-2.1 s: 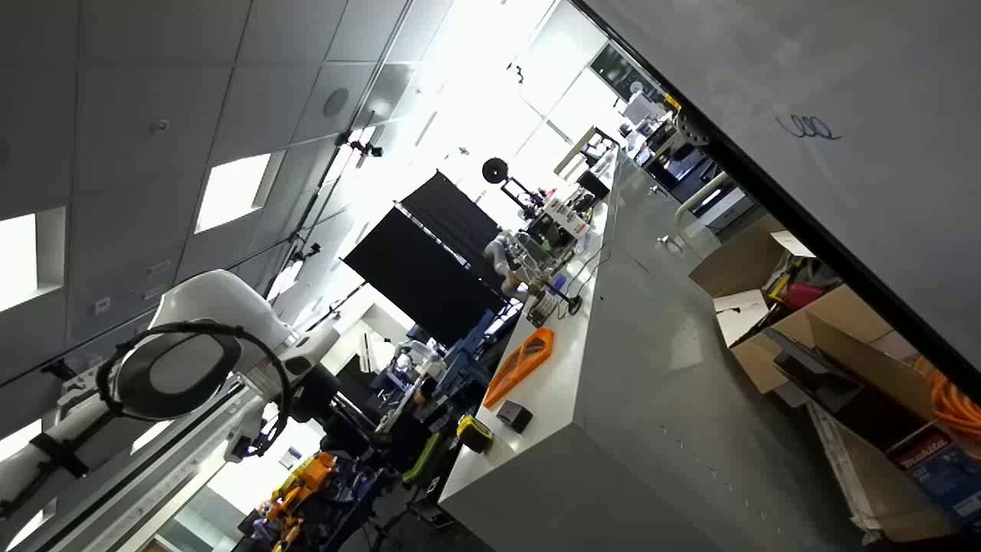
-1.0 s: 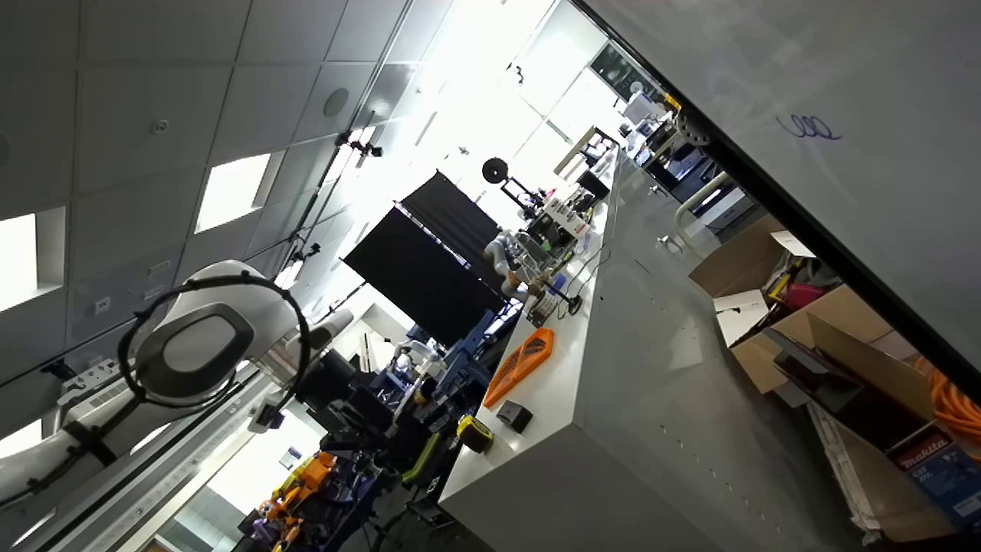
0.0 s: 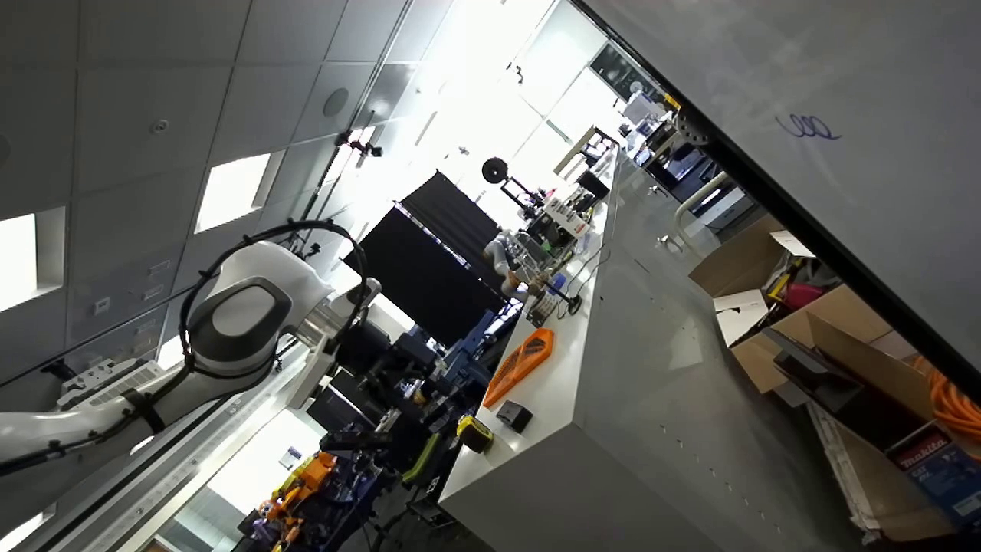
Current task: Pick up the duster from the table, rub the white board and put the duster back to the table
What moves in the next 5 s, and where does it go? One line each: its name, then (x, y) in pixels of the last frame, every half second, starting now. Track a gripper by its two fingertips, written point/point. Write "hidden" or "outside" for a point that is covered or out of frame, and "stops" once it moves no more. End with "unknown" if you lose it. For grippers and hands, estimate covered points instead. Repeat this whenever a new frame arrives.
gripper: (451, 390)/(423, 415) (481, 344)/(458, 382) (478, 345)/(453, 380) (485, 364)/(459, 398) (489, 368)/(464, 402) (501, 373)/(480, 408) (509, 378)/(487, 411) (510, 387)/(487, 418) (509, 394)/(486, 426) stops

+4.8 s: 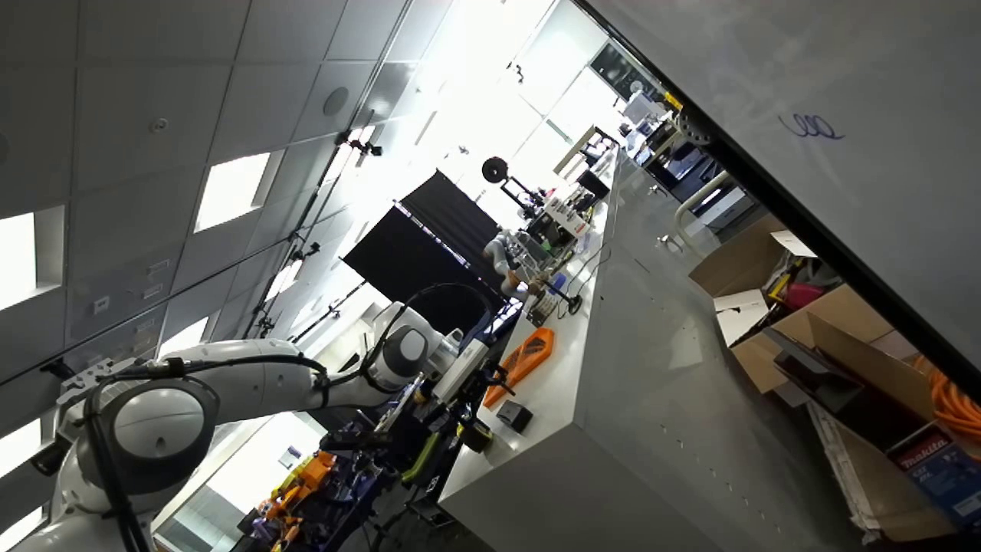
black whiteboard duster: (513, 416) (513, 416) (513, 416) (504, 408) (490, 401) (488, 403) (504, 391) (527, 369) (551, 328) (559, 315) (580, 258)
gripper: (513, 394)/(491, 426) (518, 395)/(495, 427) (524, 407)/(511, 427) (518, 401)/(505, 420) (498, 384)/(485, 405) (504, 385)/(492, 410) (500, 391)/(488, 417) (532, 357)/(522, 388) (564, 296)/(561, 340) (567, 289)/(566, 334) (585, 226)/(594, 283)

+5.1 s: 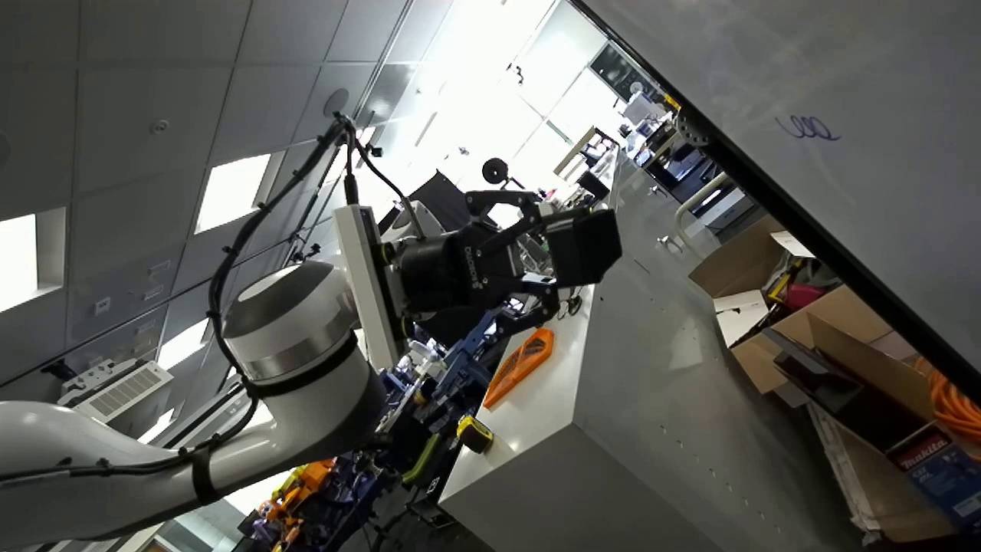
black whiteboard duster: (584, 247) (601, 166) (633, 172) (654, 157) (669, 139) (681, 120) (694, 103) (723, 115) (749, 114) (764, 94) (776, 103)
gripper: (587, 210)/(599, 268) (598, 129)/(631, 183) (628, 136)/(662, 188) (643, 131)/(677, 179) (672, 120)/(708, 165) (676, 114)/(713, 159) (677, 87)/(722, 122) (703, 94)/(748, 129) (728, 96)/(765, 137) (737, 65)/(775, 109) (739, 77)/(775, 119)

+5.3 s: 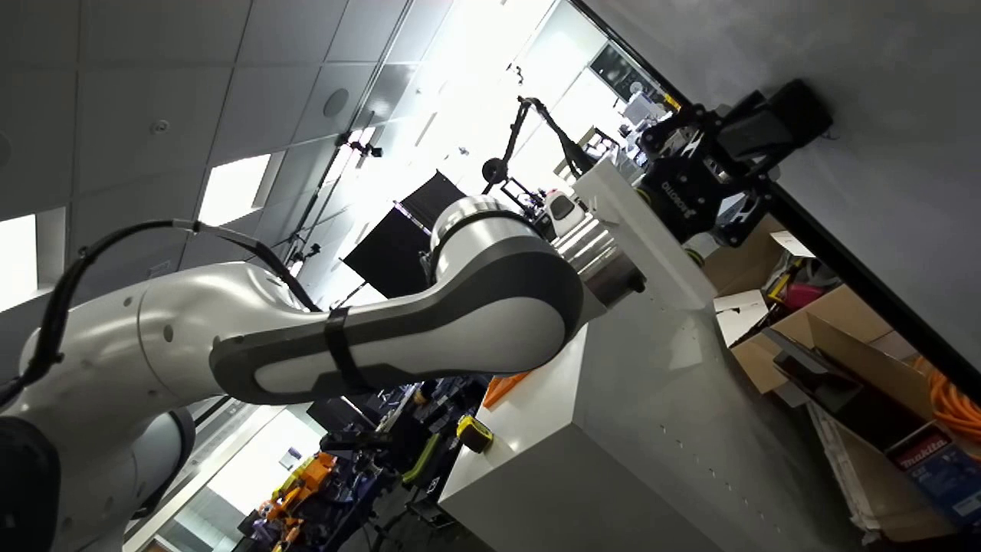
black whiteboard duster: (783, 121) (827, 163) (815, 130) (808, 107) (838, 130) (859, 130) (837, 66) (803, 26) (867, 88) (898, 147) (784, 185)
gripper: (757, 99)/(791, 141) (802, 139)/(834, 182) (793, 115)/(827, 159) (774, 83)/(811, 129) (816, 112)/(851, 160) (835, 125)/(870, 174) (799, 45)/(842, 98) outside/(813, 50) (828, 62)/(870, 116) (883, 130)/(918, 185) (761, 150)/(792, 191)

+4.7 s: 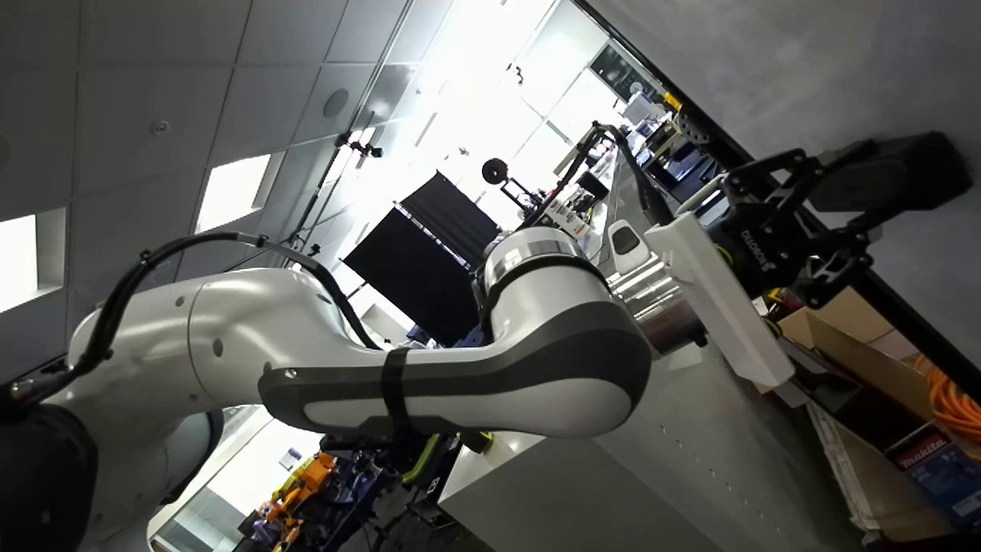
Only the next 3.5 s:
black whiteboard duster: (906, 173) (685, 199) (580, 281) (552, 319) (537, 324) (517, 335) (489, 367) (516, 391)
gripper: (870, 147)/(903, 199) (668, 181)/(692, 216) (570, 273)/(581, 305) (550, 306)/(557, 338) (545, 304)/(549, 334) (512, 313)/(510, 338) (484, 356)/(477, 377) (513, 383)/(503, 412)

